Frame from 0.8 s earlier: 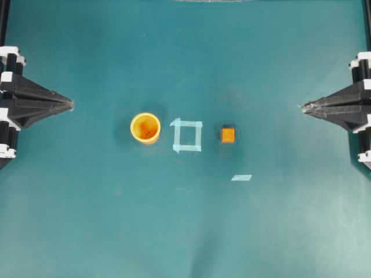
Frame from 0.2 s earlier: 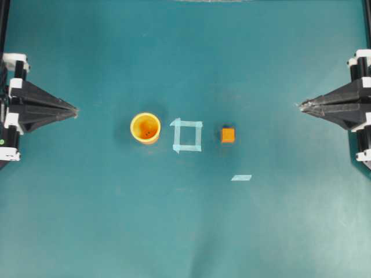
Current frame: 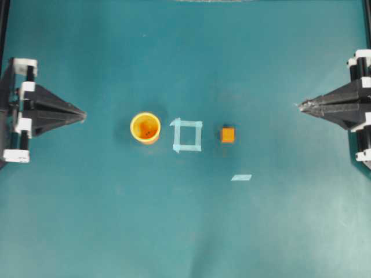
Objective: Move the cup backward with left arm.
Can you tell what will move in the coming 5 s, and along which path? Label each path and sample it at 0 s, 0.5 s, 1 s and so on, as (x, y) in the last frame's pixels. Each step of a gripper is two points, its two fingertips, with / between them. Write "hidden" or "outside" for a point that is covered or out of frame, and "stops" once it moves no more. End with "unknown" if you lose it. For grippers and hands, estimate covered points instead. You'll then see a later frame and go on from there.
orange cup: (146, 128) (146, 128) (146, 128) (146, 128) (147, 128) (149, 128) (152, 128) (152, 111) (152, 87) (151, 59) (147, 33)
robot's left gripper: (93, 109)/(92, 120) (115, 104)/(113, 142) (123, 102)/(125, 137) (143, 114)/(143, 148) (150, 110)/(151, 143) (163, 112)/(164, 146) (165, 114)/(166, 143) (165, 107)/(166, 136) (163, 72)/(169, 99) (158, 38)/(169, 63) (153, 13)/(167, 37)

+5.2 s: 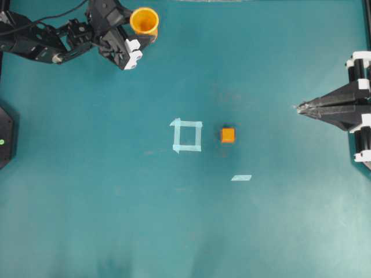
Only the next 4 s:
orange cup: (144, 23) (144, 17) (144, 15) (144, 15) stops
robot's left gripper: (150, 4)/(165, 27) outside/(165, 20) outside/(164, 19) stops

